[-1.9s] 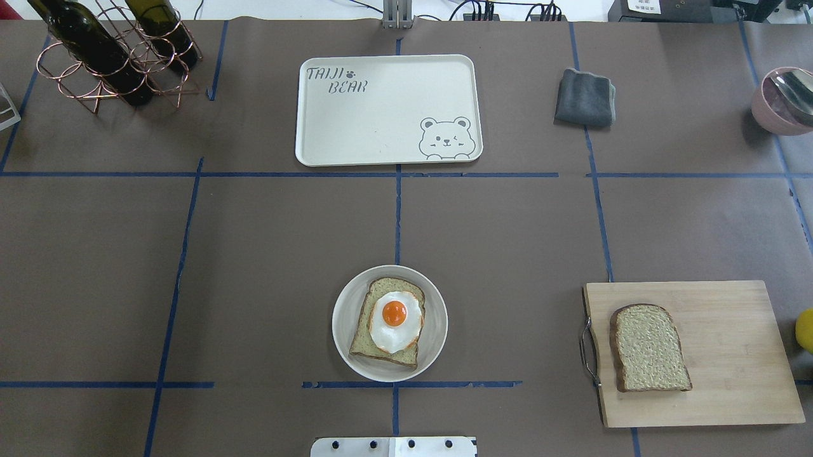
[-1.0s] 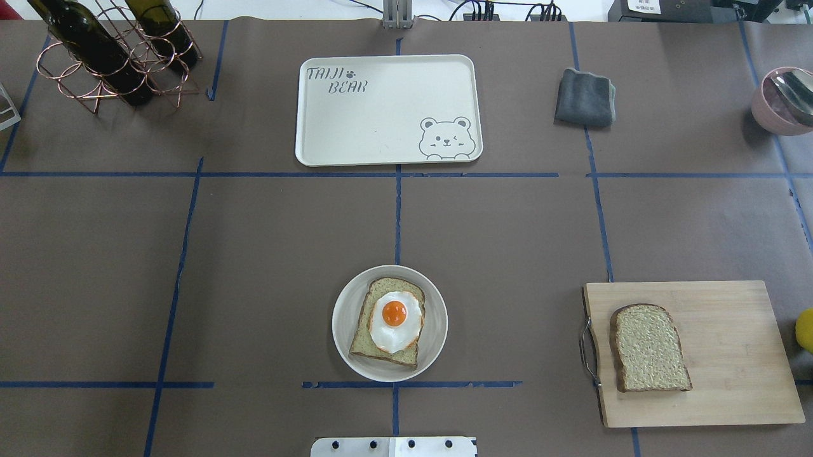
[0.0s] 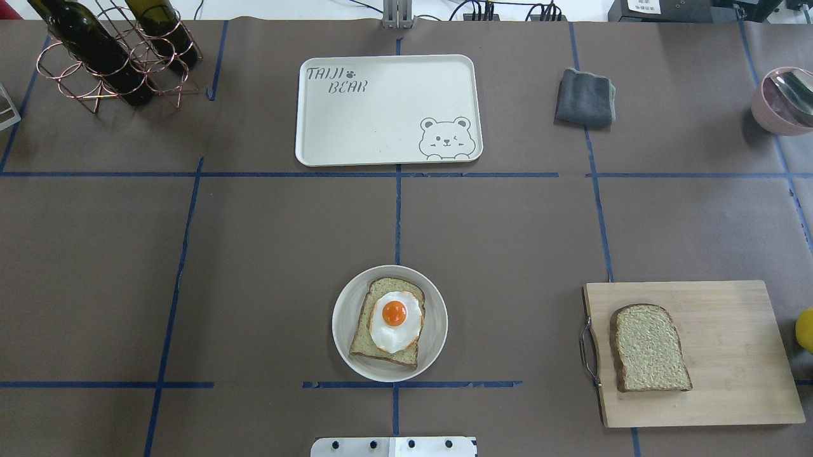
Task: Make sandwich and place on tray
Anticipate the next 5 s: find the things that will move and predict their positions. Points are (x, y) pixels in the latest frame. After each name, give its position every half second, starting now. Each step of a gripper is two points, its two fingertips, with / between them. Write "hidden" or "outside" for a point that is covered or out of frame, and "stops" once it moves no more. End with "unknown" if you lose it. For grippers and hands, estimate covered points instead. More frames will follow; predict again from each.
robot's right gripper: outside (791, 234)/outside (717, 265)/(754, 264) (675, 308)/(714, 307) (666, 341)/(702, 340) (671, 358)/(695, 356) (667, 366)/(690, 364) (667, 370)/(685, 368) (669, 373)/(685, 371) (672, 375)/(687, 374) (679, 377)/(682, 377)

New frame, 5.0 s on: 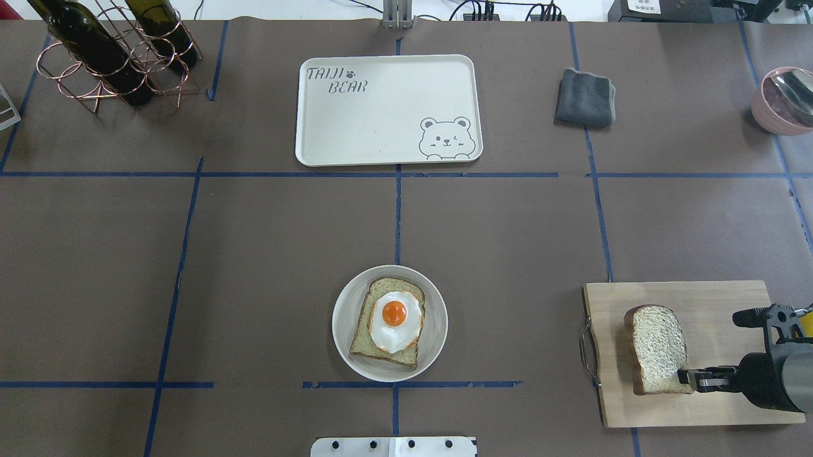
plain bread slice: (658, 350) (648, 350) (628, 346) (582, 336) (499, 313) (451, 303) (394, 302) (391, 314) (390, 319) stops
robot's right gripper: (679, 377)/(682, 377) (676, 376)/(679, 376) (664, 373)/(665, 373) (615, 360)/(617, 360) (533, 340)/(535, 340) (450, 320)/(452, 320) (415, 332)/(417, 332) (413, 345)/(416, 345) (411, 348)/(416, 349) (401, 338)/(441, 344) (444, 282)/(493, 287)

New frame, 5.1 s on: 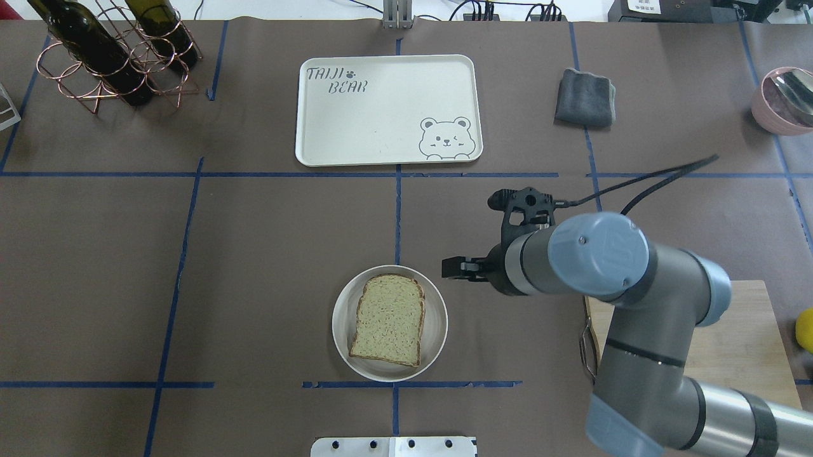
robot's left gripper: outside outside outside outside (47, 168)/(79, 182) (184, 219)/(223, 220) (265, 260)/(305, 261) (315, 291)/(347, 288) (333, 312)/(357, 309) (340, 310)/(353, 309) (341, 311)/(350, 310)
robot's right gripper: (464, 265)/(513, 266) (577, 205)/(624, 193) (742, 197)/(785, 176) outside outside stops

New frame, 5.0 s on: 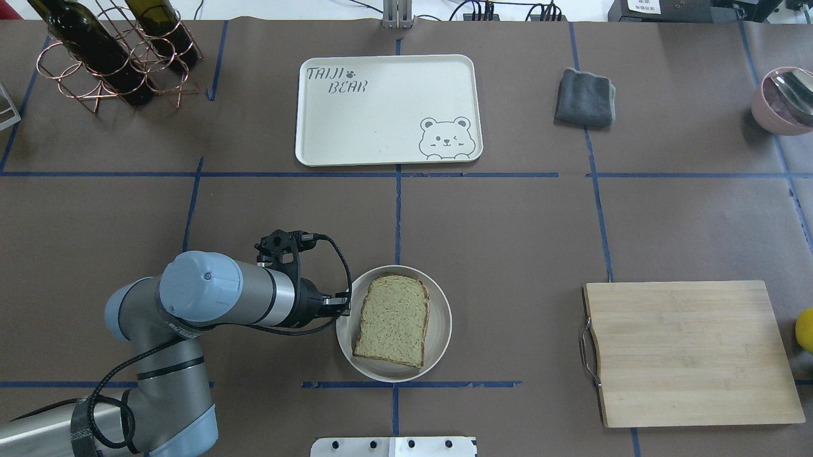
plain bread slice: (393, 321) (396, 309) (399, 295) (394, 259) (392, 214) (397, 156) (409, 100) (404, 93) stops
round white plate: (394, 324) (394, 318) (395, 310) (390, 277) (388, 233) (391, 173) (400, 115) (395, 104) (389, 106) stops
bread slice with fried egg: hidden hidden (397, 305) (393, 273) (390, 229) (394, 170) (403, 116) (397, 104) (392, 106) stops
robot's left gripper: (341, 311)/(350, 310) (341, 311)/(348, 310) (345, 310)/(347, 310) (345, 289)/(347, 288) (329, 228)/(331, 228) (342, 161)/(344, 160) (352, 112)/(354, 112) (348, 106)/(350, 106) (343, 109)/(344, 109) (339, 108)/(350, 106) (315, 86)/(356, 79)

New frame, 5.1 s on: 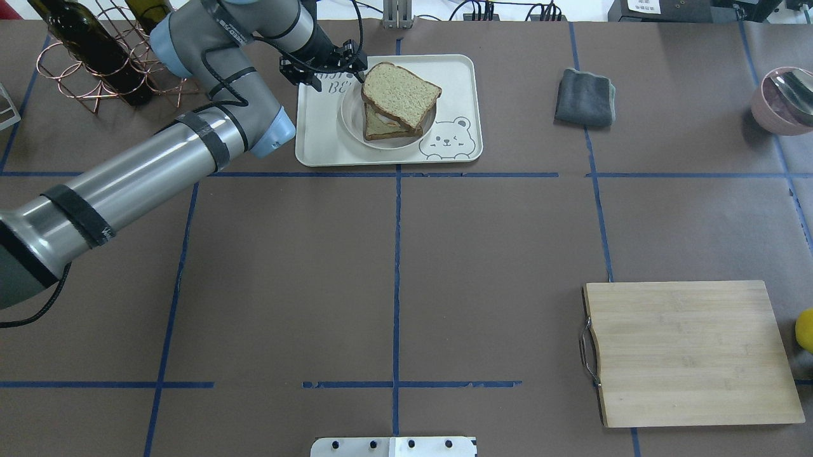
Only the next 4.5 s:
robot's left gripper: (300, 89)/(343, 83) (225, 123)/(268, 125) (88, 140)/(133, 155) outside outside outside outside stops

